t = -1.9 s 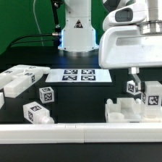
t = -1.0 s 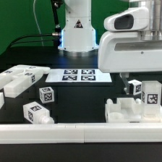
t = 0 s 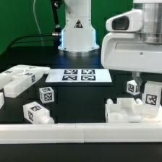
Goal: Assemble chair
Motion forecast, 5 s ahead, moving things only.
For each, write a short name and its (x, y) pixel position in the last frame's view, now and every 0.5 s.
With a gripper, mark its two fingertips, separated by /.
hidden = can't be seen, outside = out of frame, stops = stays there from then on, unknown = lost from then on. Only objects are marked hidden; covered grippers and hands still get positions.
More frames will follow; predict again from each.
white chair leg: (151, 100) (152, 102) (152, 103) (152, 103) (152, 103) (151, 103) (152, 104) (153, 104) (153, 104) (155, 104) (153, 102)
gripper: (146, 94)/(161, 95) (148, 94)/(159, 98) (143, 92)/outside (139, 95)/outside (147, 96)/outside (144, 95)/(159, 98) (143, 94)/(155, 99) (137, 90)/outside (137, 94)/outside (144, 96)/outside (149, 91)/outside

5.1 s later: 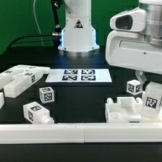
white chair leg: (152, 102) (154, 103) (152, 104) (152, 104) (154, 103) (153, 105) stops
gripper: (149, 91)/outside (155, 91)/outside (144, 89)/outside (139, 95)/outside (148, 96)/outside (146, 96)/(159, 101) (148, 96)/(154, 101) (140, 94)/outside (139, 97)/outside (145, 97)/outside (149, 97)/(161, 101)

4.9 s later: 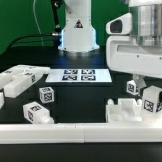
white chair leg: (152, 105) (153, 105) (152, 106) (148, 105) stops
white chair seat: (134, 115) (134, 115) (131, 112) (129, 114) stops
gripper: (148, 97)/(161, 100) (152, 96)/(158, 101) (155, 96)/(156, 102) (150, 88)/(154, 100) (142, 83)/(148, 94) (98, 87)/(97, 96) (90, 90)/(89, 99) (57, 96)/(49, 104) (42, 101)/(31, 109) (46, 101)/(38, 112) (42, 103)/(33, 115)

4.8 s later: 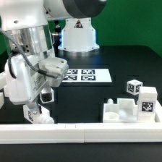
white chair leg: (38, 114) (39, 114) (40, 114) (51, 105) (62, 95) (70, 86) (81, 80) (82, 82) (82, 83) (88, 89) (88, 89)
gripper: (45, 102)/(37, 114) (37, 107)/(28, 119) (38, 112)/(31, 120) (46, 107)/(44, 111) (53, 97)/(58, 100) (70, 78)/(79, 79) (71, 80)/(81, 80) (73, 82)/(84, 83) (77, 86)/(86, 86) (83, 90)/(93, 91) (76, 87)/(98, 88)

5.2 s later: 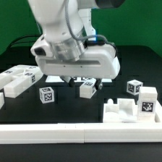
white chair leg: (88, 89) (88, 89) (88, 89) (88, 89) (90, 89) (88, 84) (86, 71) (95, 67) (102, 78) (106, 89) (110, 94)
gripper: (73, 86)/(96, 87) (74, 86)/(96, 89) (68, 85)/(89, 90) (79, 89)/(100, 94) (82, 90)/(99, 95) (83, 87)/(93, 89) (78, 69)/(88, 70) (83, 67)/(96, 67) (96, 70)/(111, 70) (100, 84)/(115, 84) (102, 86)/(117, 87)

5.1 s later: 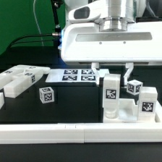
white chair leg: (148, 105) (147, 105) (145, 102) (145, 102) (145, 102) (146, 101) (148, 103) (150, 104) (152, 106) stops
white chair leg: (111, 95) (112, 98) (112, 101) (112, 101) (112, 101) (112, 101) (114, 102) (115, 103) (117, 104) stops
white chair seat: (129, 115) (129, 114) (125, 113) (125, 113) (125, 113) (125, 113) (128, 114) (131, 115) (133, 116) stops
gripper: (105, 86)/(120, 87) (106, 89)/(121, 89) (105, 94)/(121, 95) (96, 92)/(129, 93) (95, 92)/(129, 93) (104, 93)/(119, 94) (112, 92)/(119, 96) (112, 92)/(117, 97) (103, 91)/(127, 98) (101, 93)/(136, 93) (108, 93)/(127, 94)

